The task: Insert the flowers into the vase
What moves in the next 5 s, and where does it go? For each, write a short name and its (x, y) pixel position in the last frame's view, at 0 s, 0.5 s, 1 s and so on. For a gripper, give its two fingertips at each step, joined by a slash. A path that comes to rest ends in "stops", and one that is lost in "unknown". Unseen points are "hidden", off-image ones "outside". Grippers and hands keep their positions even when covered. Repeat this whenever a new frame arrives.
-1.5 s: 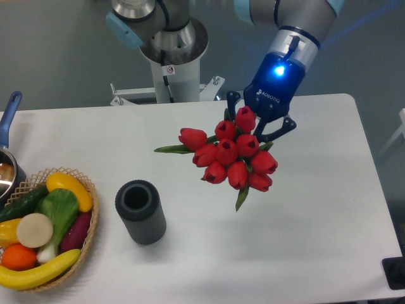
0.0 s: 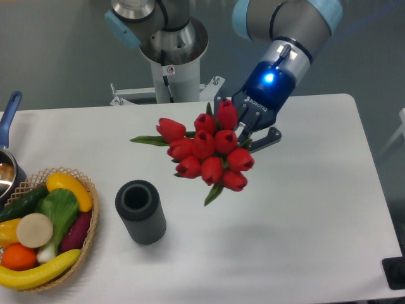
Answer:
red tulip bouquet: (208, 151) (165, 149) (125, 146) (105, 144) (100, 143) (106, 161) (112, 177) (116, 186) (118, 189) (118, 195) (118, 199)
gripper: (225, 164)/(214, 157) (180, 170)/(171, 162) (141, 176)/(133, 167) (119, 168)/(113, 158) (115, 169)/(109, 159) (119, 182)/(113, 172) (124, 193)/(118, 183) (127, 199)/(121, 189) (127, 200)/(122, 190) (132, 206)/(122, 189) (142, 212)/(123, 179)

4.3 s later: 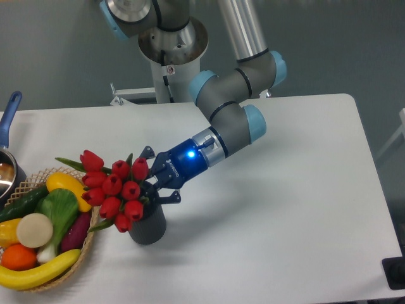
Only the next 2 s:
gripper: (129, 203)/(123, 192) (136, 209)/(121, 185) (156, 211)/(133, 178) (200, 192)/(172, 166) (283, 147)/(244, 135)

